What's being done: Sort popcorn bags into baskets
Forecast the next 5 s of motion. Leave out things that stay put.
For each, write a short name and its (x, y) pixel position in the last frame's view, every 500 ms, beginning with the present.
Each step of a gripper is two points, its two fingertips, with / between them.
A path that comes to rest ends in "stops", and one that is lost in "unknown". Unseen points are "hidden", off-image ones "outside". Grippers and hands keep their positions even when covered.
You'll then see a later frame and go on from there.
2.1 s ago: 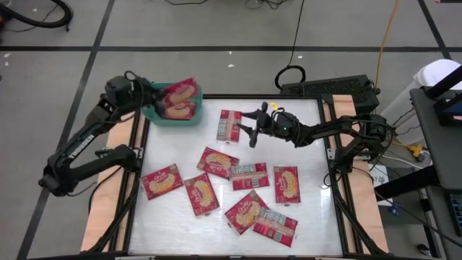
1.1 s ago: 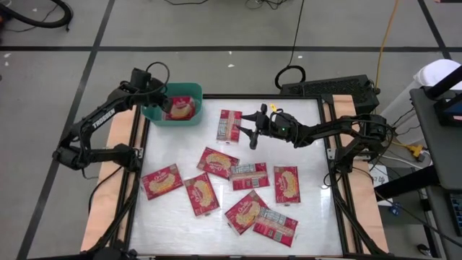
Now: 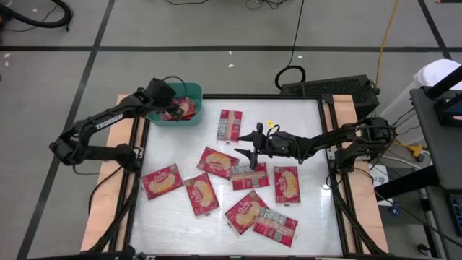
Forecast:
red popcorn bag: (287, 185) (287, 185) (287, 185) (287, 185) (287, 185) (287, 185) (287, 185) (287, 185) (287, 185) (286, 180) (282, 165)
robot's left gripper: (172, 102)/(178, 106) (173, 110)/(176, 112) (172, 106)/(174, 107) (178, 101)/(181, 104) (194, 124)/(195, 127) (199, 144)/(200, 147) (202, 151)/(204, 154) (205, 152)/(206, 155) (205, 152)/(206, 155) (205, 152)/(206, 155) (204, 143)/(206, 146)
robot's right gripper: (234, 148)/(236, 139) (235, 149)/(237, 140) (235, 149)/(237, 140) (236, 149)/(238, 140) (238, 168)/(240, 159) (252, 186)/(253, 175) (276, 181)/(278, 170) (277, 174)/(276, 163) (276, 174)/(275, 166) (273, 166)/(273, 166) (275, 146)/(275, 146)

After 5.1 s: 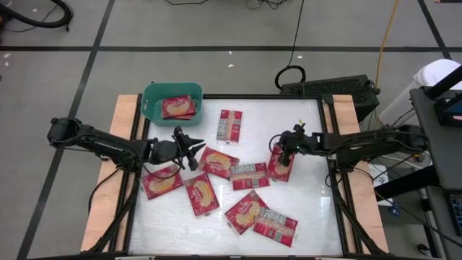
red popcorn bag: (281, 162) (276, 153) (270, 146) (268, 143) (266, 140) (264, 141) (244, 136) (207, 112) (180, 99) (175, 104) (176, 108)
robot's left gripper: (204, 140)/(206, 144) (209, 132)/(210, 135) (229, 131)/(233, 141) (254, 141)/(256, 149) (253, 145)/(255, 152) (252, 146)/(253, 147) (228, 139)/(228, 140) (190, 117)/(190, 118) (163, 96)/(163, 97) (161, 103)/(161, 104) (162, 107)/(162, 108)
robot's right gripper: (277, 143)/(277, 143) (274, 135)/(274, 135) (272, 131)/(272, 131) (271, 131)/(271, 131) (270, 130)/(270, 130) (270, 131)/(270, 131) (270, 134)/(271, 130) (268, 147)/(269, 142) (268, 156)/(269, 151) (268, 166)/(268, 160) (267, 166)/(267, 160)

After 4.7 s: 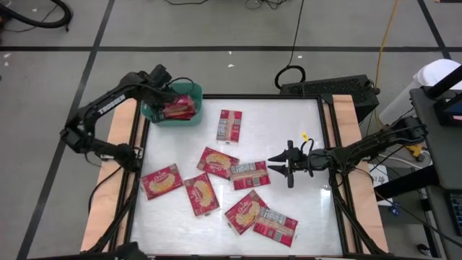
red popcorn bag: (250, 176) (250, 176) (250, 176) (250, 176) (250, 176) (249, 176) (246, 172) (246, 172) (246, 172) (248, 171) (251, 165)
robot's left gripper: (162, 107)/(162, 108) (159, 98)/(160, 102) (156, 90)/(162, 97) (190, 111)/(192, 115) (205, 133)/(207, 138) (212, 154)/(214, 159) (225, 165)/(227, 170) (232, 173)/(233, 185) (231, 181)/(229, 189) (237, 182)/(234, 186) (239, 177)/(239, 178)
robot's right gripper: (267, 166)/(268, 160) (267, 166)/(267, 160) (267, 166)/(267, 160) (267, 171)/(267, 165) (265, 186)/(265, 176) (266, 185)/(266, 175) (263, 176)/(263, 176) (262, 176)/(262, 175) (261, 176)/(262, 168) stops

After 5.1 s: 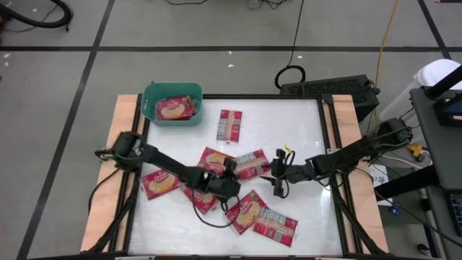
red popcorn bag: (251, 165) (254, 157) (254, 155) (254, 155) (253, 155) (243, 148) (241, 138) (241, 134) (241, 134) (238, 132) (221, 121)
robot's left gripper: (240, 175)/(240, 176) (243, 158)/(243, 158) (243, 156)/(243, 156) (243, 156)/(243, 156) (242, 157)/(242, 157) (224, 142)/(226, 147) (205, 137)/(208, 143) (220, 129)/(224, 138) (226, 122)/(229, 134) (230, 128)/(230, 128) (211, 116)/(212, 117)
robot's right gripper: (260, 176)/(260, 167) (263, 169)/(265, 161) (267, 161)/(269, 154) (266, 157)/(268, 149) (263, 155)/(263, 152) (259, 150)/(259, 149) (255, 139)/(255, 138) (256, 131)/(257, 131) (254, 133)/(254, 133) (254, 133)/(254, 132) (257, 126)/(259, 120)

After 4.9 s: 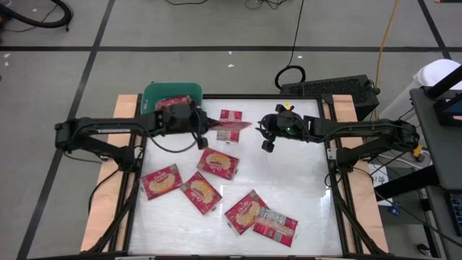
red popcorn bag: (230, 126) (189, 102) (181, 101) (179, 102) (180, 104) (181, 107) stops
red popcorn bag: (275, 227) (275, 227) (275, 227) (275, 227) (275, 227) (275, 227) (275, 227) (275, 227) (275, 227) (273, 221) (270, 213)
robot's left gripper: (218, 121)/(218, 122) (180, 99)/(180, 100) (171, 97)/(171, 97) (168, 99)/(169, 100) (164, 96)/(167, 98) (170, 94)/(177, 99) (183, 108)/(183, 109) (193, 128)/(193, 129) (209, 149)/(210, 150) (219, 169)/(219, 170) (223, 181)/(223, 183)
robot's right gripper: (256, 127)/(258, 123) (257, 130)/(259, 124) (253, 138)/(254, 131) (251, 140)/(252, 134) (250, 141)/(251, 134) (250, 141)/(252, 135) (252, 144)/(254, 138) (253, 161)/(255, 155) (263, 190)/(263, 183) (269, 219)/(269, 212) (267, 218)/(267, 211)

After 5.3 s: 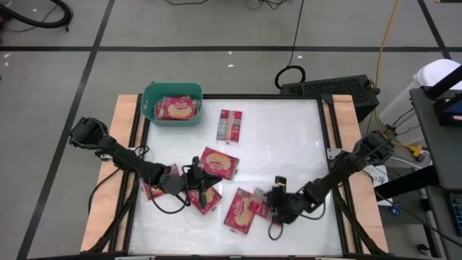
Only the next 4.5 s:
red popcorn bag: (269, 207) (266, 193) (264, 182) (264, 180) (261, 173) (255, 172) (251, 168) (247, 164) (246, 158) (244, 155)
robot's left gripper: (223, 178)/(223, 179) (222, 174)/(223, 175) (223, 168)/(223, 169) (223, 168)/(223, 169) (223, 168)/(223, 169) (224, 169)/(225, 175) (227, 170)/(228, 181) (231, 160)/(234, 169) (237, 154)/(239, 160) (232, 153)/(232, 155)
robot's right gripper: (263, 200)/(264, 194) (260, 182)/(260, 175) (272, 208)/(271, 195) (270, 198)/(269, 188) (264, 187)/(264, 187) (260, 178)/(260, 178) (261, 167)/(261, 167) (259, 160)/(259, 160) (260, 153)/(260, 153) (261, 151)/(261, 151)

